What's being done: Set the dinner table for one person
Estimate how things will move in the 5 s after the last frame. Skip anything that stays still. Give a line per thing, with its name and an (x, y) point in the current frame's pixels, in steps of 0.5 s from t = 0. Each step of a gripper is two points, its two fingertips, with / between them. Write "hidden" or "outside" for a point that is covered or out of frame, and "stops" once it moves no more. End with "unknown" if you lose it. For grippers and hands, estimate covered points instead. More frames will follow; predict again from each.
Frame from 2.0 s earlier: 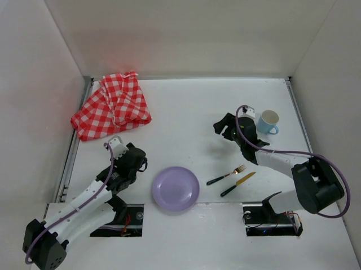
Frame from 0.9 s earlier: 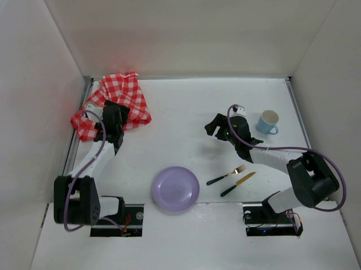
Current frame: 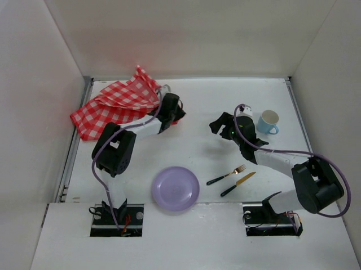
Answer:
red checkered cloth: (126, 106) (130, 108) (130, 108) (130, 108) (145, 109) (168, 111) (179, 114) (179, 114) (177, 115) (170, 120) (169, 123)
robot's left gripper: (182, 112)/(183, 111) (164, 117)/(174, 113) (124, 134)/(131, 121) (127, 121)/(130, 110) (139, 99)/(139, 97) (213, 111)/(224, 110) (167, 101)/(178, 99) (162, 102)/(173, 102) (155, 100)/(159, 100) (131, 110)/(134, 109) (103, 149)/(113, 139)
robot's right gripper: (211, 124)/(223, 128) (216, 122)/(228, 128) (206, 127)/(218, 131) (203, 128)/(215, 131) (202, 128)/(214, 131) (209, 125)/(220, 130) (215, 125)/(226, 131) (210, 130)/(221, 136) (210, 134)/(215, 136) (218, 131)/(218, 131) (225, 113)/(229, 117)

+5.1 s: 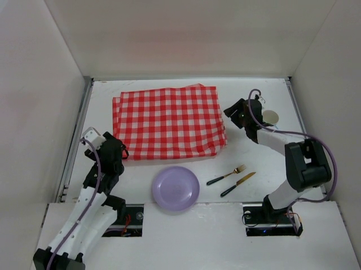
red checkered cloth: (169, 123) (168, 125) (175, 111) (177, 111) (177, 111) (177, 111) (175, 112) (175, 112) (179, 113) (184, 115) (185, 115)
robot's left gripper: (103, 150)/(114, 140) (113, 168)/(119, 160) (126, 141)/(127, 140) (117, 149)/(124, 139) (122, 150)/(129, 141) (124, 142)/(125, 140) (122, 147)/(123, 145) (122, 148)/(124, 146) (123, 148)/(124, 147) (124, 148)/(126, 144) (129, 153)/(136, 145)
robot's right gripper: (224, 111)/(231, 117) (222, 141)/(234, 148) (229, 121)/(229, 121) (226, 133)/(236, 140) (224, 142)/(225, 143) (230, 130)/(235, 133) (229, 138)/(233, 141) (223, 137)/(224, 138) (229, 136)/(229, 136) (237, 137)/(237, 137) (237, 138)/(237, 138)

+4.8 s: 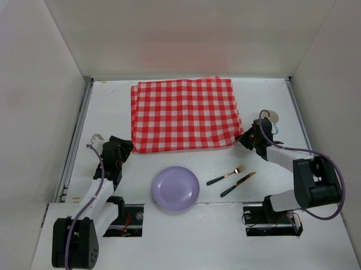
purple plate: (176, 189) (176, 189) (176, 189) (176, 189) (176, 189) (176, 189) (176, 189) (176, 189) (174, 189) (175, 144) (179, 113)
robot's left gripper: (124, 150)/(130, 141) (135, 152)/(137, 150) (132, 145)/(133, 144) (128, 152)/(131, 148) (134, 144)/(142, 137) (139, 150)/(146, 143) (139, 144)/(146, 136) (143, 135)/(145, 133) (148, 147)/(154, 143) (128, 142)/(134, 137) (134, 147)/(141, 142)
robot's right gripper: (237, 138)/(237, 138) (237, 138)/(237, 138) (240, 138)/(240, 138) (245, 147)/(247, 149) (234, 134)/(240, 138) (219, 150)/(221, 152) (219, 136)/(222, 139) (204, 150)/(205, 150) (192, 183)/(197, 182) (192, 147)/(192, 147) (198, 107)/(198, 107)

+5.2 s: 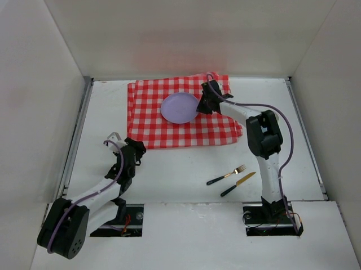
light blue mug: (268, 122) (268, 122) (268, 122) (268, 122) (259, 116) (240, 102) (221, 87) stops
robot's left gripper: (135, 147)/(141, 142) (138, 147)/(144, 143) (155, 146)/(162, 143) (156, 144)/(164, 142) (155, 143)/(162, 141) (154, 143)/(162, 141) (155, 144)/(162, 141) (155, 144)/(162, 142) (187, 152)/(196, 156) (208, 165)/(217, 174) (215, 174)/(223, 185)
robot's right gripper: (198, 111)/(198, 111) (204, 111)/(213, 114) (278, 112)/(286, 121) (274, 121)/(280, 127) (275, 116)/(276, 117) (232, 79)/(233, 80) (227, 87)/(228, 88) (223, 82)/(231, 84) (246, 76)/(251, 77) (249, 134)/(252, 136) (248, 129)/(254, 133)

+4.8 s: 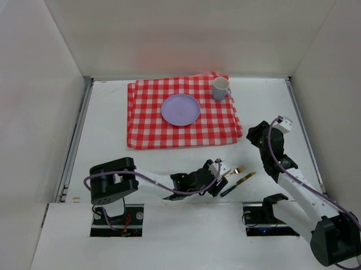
gold fork with dark handle: (226, 175) (227, 177) (220, 161) hidden hidden hidden (151, 120) stops
gold knife with dark handle: (238, 184) (238, 184) (238, 184) (238, 184) (238, 184) (238, 184) (238, 184) (238, 184) (239, 183) (228, 162) (207, 119)
robot's left gripper: (217, 173)/(225, 184) (219, 174)/(223, 180) (214, 164)/(216, 167) (155, 120)/(158, 120) (150, 123)/(153, 123) (146, 122)/(156, 122) (215, 158)/(224, 166) (226, 183)/(232, 193) (230, 187)/(233, 192) (222, 175)/(224, 177) (199, 125)/(202, 125)
robot's right gripper: (250, 128)/(257, 133) (244, 129)/(250, 133) (248, 128)/(253, 132) (242, 133)/(248, 137) (238, 135)/(244, 138) (237, 134)/(243, 138) (258, 129)/(258, 129) (264, 133)/(267, 137) (263, 132)/(266, 135) (263, 132)/(266, 135) (255, 135)/(259, 138)

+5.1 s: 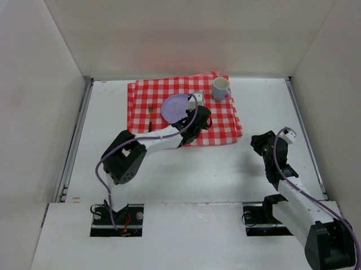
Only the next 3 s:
robot's left gripper: (202, 118)/(205, 118) (207, 113)/(210, 112) (206, 117)/(208, 116) (206, 117)/(209, 117) (202, 118)/(212, 117) (185, 111)/(207, 110) (119, 151)/(137, 139)
robot's right gripper: (253, 136)/(256, 139) (250, 135)/(253, 138) (249, 135)/(253, 138) (249, 135)/(253, 138) (248, 135)/(252, 138) (249, 134)/(253, 138) (244, 131)/(257, 141)

